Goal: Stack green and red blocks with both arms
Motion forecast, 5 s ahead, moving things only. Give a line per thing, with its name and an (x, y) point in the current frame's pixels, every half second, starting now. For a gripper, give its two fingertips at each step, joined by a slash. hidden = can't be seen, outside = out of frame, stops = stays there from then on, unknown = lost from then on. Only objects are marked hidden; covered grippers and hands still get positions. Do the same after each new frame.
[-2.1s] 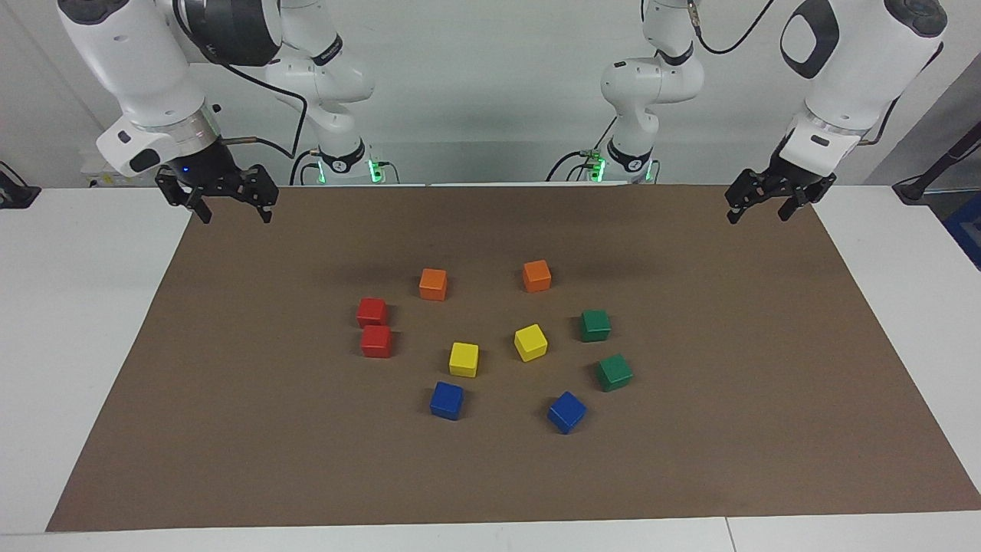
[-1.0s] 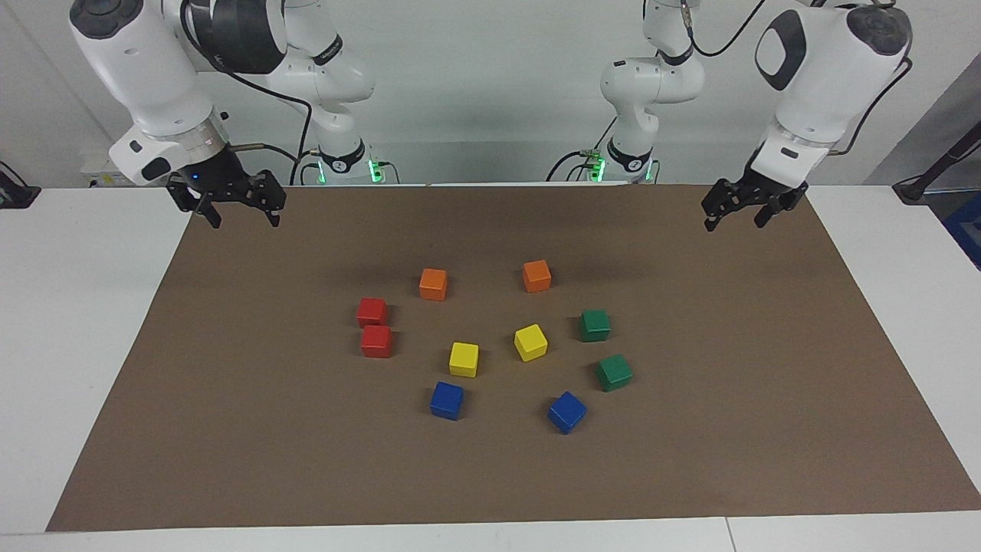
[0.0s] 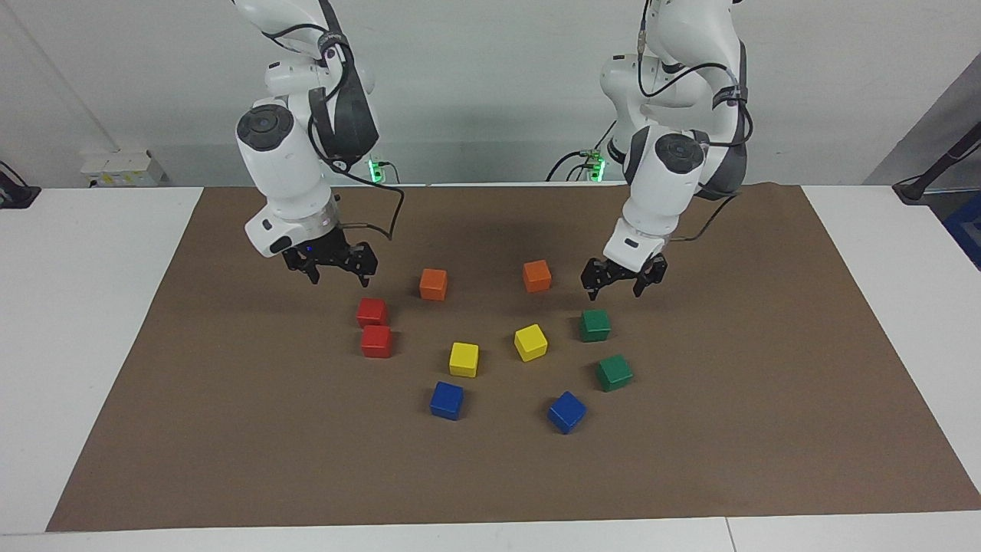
red block: (371, 313) (371, 313) (371, 313) (371, 313) (371, 313) (373, 313) (337, 311) (287, 312) (257, 320) (257, 330) (261, 334)
green block: (595, 325) (595, 325) (595, 325) (622, 323) (663, 321) (756, 309) (772, 307) (762, 310) stops
robot's left gripper: (590, 303)/(630, 299) (575, 322)/(614, 319) (573, 329)/(613, 326) (580, 335)/(602, 333) (628, 332)/(651, 328) (758, 313)/(780, 310) (751, 315)/(772, 313) (750, 318)/(771, 316) (749, 316)/(788, 314) (721, 329)/(763, 322) (637, 351)/(677, 339)
robot's right gripper: (324, 285)/(368, 289) (339, 300)/(381, 305) (342, 307)/(383, 313) (348, 308)/(388, 313) (350, 312)/(389, 317) (358, 317)/(389, 320) (351, 305)/(375, 306) (256, 315)/(283, 314) (236, 326)/(262, 323) (246, 332)/(272, 329) (251, 335)/(277, 332)

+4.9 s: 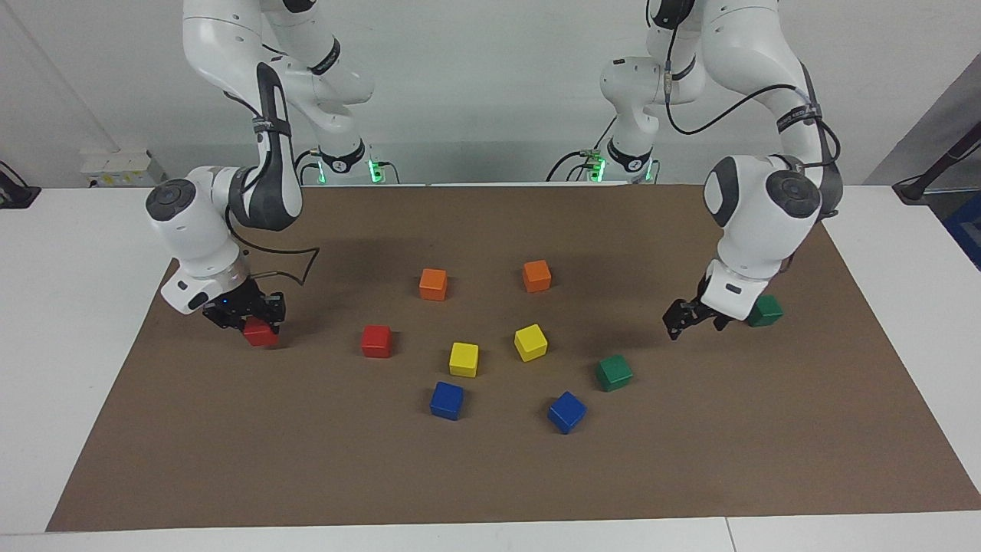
green block: (613, 373) (613, 373) (613, 373) (613, 373) (616, 372) (623, 371) (676, 354) (766, 320) (780, 307) stops
robot's left gripper: (647, 345)/(687, 334) (618, 373)/(655, 360) (607, 374)/(643, 359) (601, 380)/(638, 365) (603, 381)/(628, 371) (619, 381)/(639, 371) (721, 341)/(745, 335) (770, 310)/(794, 309) (761, 310)/(785, 310) stops
robot's right gripper: (251, 335)/(276, 332) (253, 340)/(278, 337) (254, 340)/(280, 337) (253, 340)/(280, 337) (238, 340)/(282, 336) (266, 327)/(314, 325) (327, 326)/(375, 325) (337, 333)/(381, 332) (339, 335)/(383, 334) (347, 336)/(391, 336) (350, 341)/(392, 342)

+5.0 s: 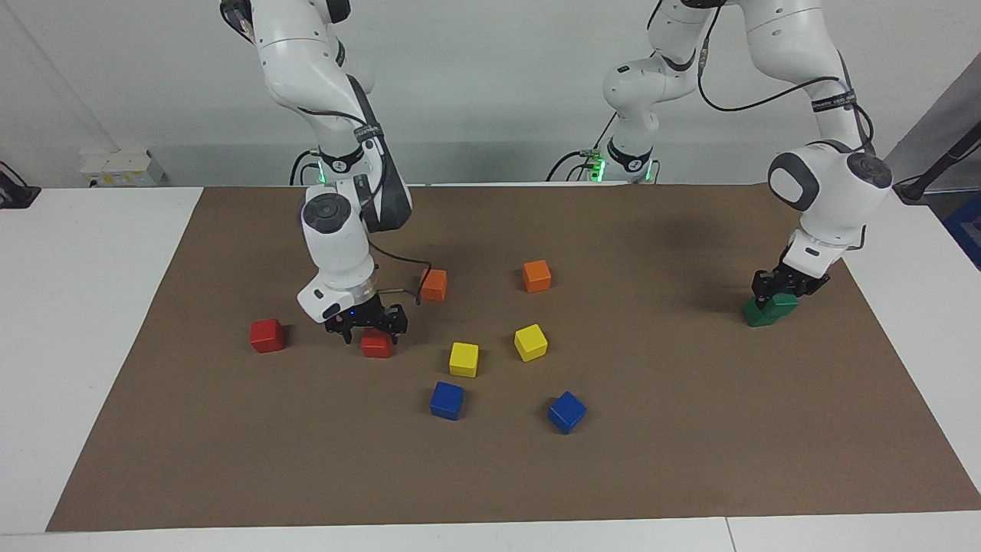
red block: (376, 342) (374, 342) (334, 341) (278, 336) (250, 331) (250, 325) (258, 322) stops
robot's left gripper: (763, 306)/(785, 305) (759, 305)/(789, 303) (760, 303)/(800, 300) (796, 271)/(839, 265) (770, 223)/(815, 219) (752, 216)/(798, 214) (745, 206)/(793, 205) (749, 215)/(797, 212) stops
robot's right gripper: (350, 341)/(392, 342) (363, 344)/(389, 344) (335, 341)/(361, 342) (246, 336)/(276, 334) (228, 331)/(257, 329) (243, 323)/(270, 321) (246, 325)/(273, 323) (243, 326)/(270, 323) (244, 324)/(271, 322) (241, 323)/(274, 320) (229, 323)/(276, 319)

